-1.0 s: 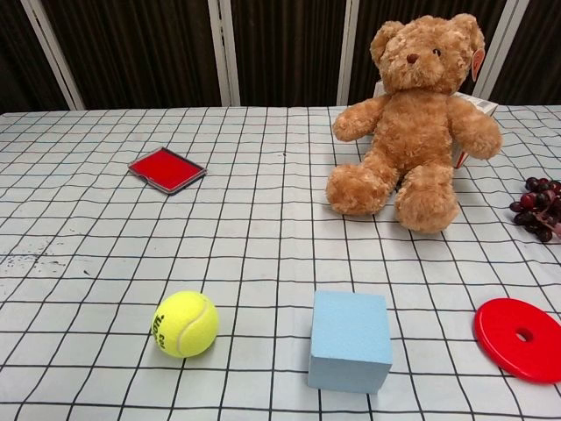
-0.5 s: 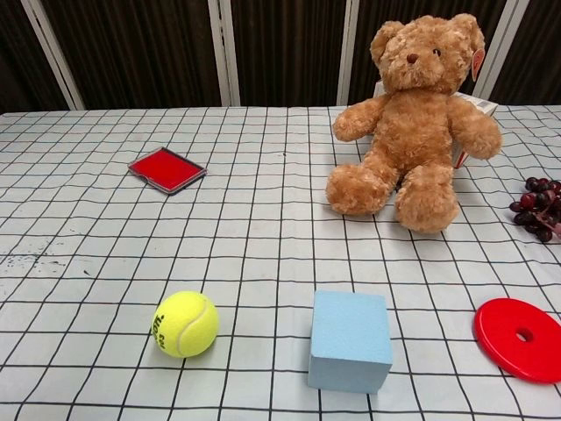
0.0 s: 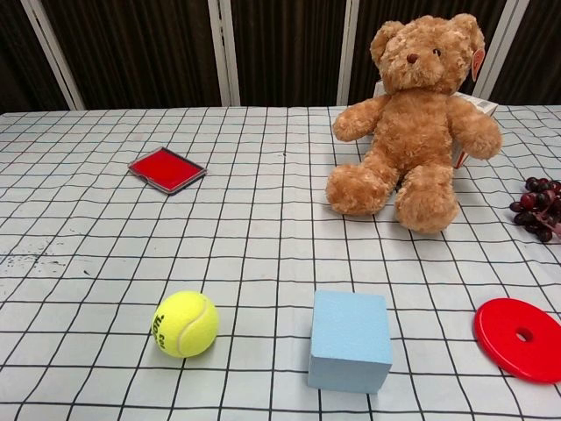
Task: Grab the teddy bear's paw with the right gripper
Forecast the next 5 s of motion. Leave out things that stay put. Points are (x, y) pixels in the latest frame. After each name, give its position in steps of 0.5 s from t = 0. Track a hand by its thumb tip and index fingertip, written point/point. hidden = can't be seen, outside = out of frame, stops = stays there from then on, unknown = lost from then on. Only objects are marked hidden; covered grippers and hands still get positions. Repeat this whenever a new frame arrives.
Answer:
black robot hand with orange thumb tip: outside outside (526, 168)/(536, 145) (496, 154)/(507, 134) (484, 143)/(498, 124) (473, 145)/(493, 124) (467, 139)/(487, 122) (478, 140)/(498, 123) (473, 150)/(493, 131) (478, 147)/(496, 128) (484, 142)/(503, 123)

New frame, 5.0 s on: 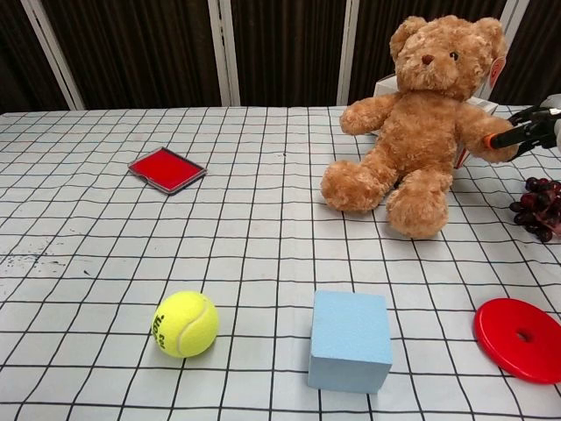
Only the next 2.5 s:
brown teddy bear: (422, 127) (429, 128) (434, 129) (419, 127) stops
black robot hand with orange thumb tip: (484, 142)/(503, 123) (486, 157)/(506, 137) (486, 165)/(505, 145) (468, 159)/(494, 128) (459, 164)/(495, 123) outside

